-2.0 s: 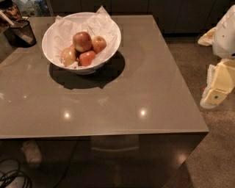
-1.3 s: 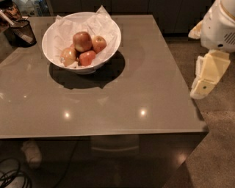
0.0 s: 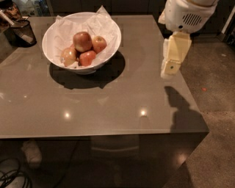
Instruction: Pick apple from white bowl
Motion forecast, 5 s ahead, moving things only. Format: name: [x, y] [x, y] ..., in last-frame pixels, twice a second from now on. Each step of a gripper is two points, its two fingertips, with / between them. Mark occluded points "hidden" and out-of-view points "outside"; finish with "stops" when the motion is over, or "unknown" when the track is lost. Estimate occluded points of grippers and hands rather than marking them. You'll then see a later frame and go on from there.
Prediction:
robot gripper: [166, 76]/[161, 21] [150, 60]/[145, 12] [143, 48]/[140, 1] [132, 47]/[130, 3] [119, 44]/[118, 7] [113, 43]/[114, 7] [106, 41]/[109, 7] [95, 41]/[100, 8] [91, 42]/[97, 10] [87, 43]/[93, 11] [85, 44]/[92, 12]

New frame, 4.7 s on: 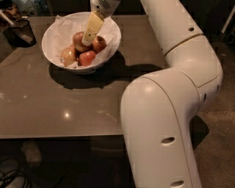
large red apple: [82, 42] [82, 42] [82, 42] [82, 42] [82, 42] [82, 42] [82, 42] [82, 42] [82, 42] [81, 41] [79, 37]
robot gripper: [86, 43]/[93, 12] [84, 44]/[91, 13] [82, 44]/[90, 14] [80, 45]/[89, 15] [80, 47]/[88, 17] [80, 49]/[88, 20] [80, 50]/[87, 25] [80, 50]/[86, 30] [80, 50]/[85, 33] [79, 48]/[84, 32] [76, 44]/[81, 29]

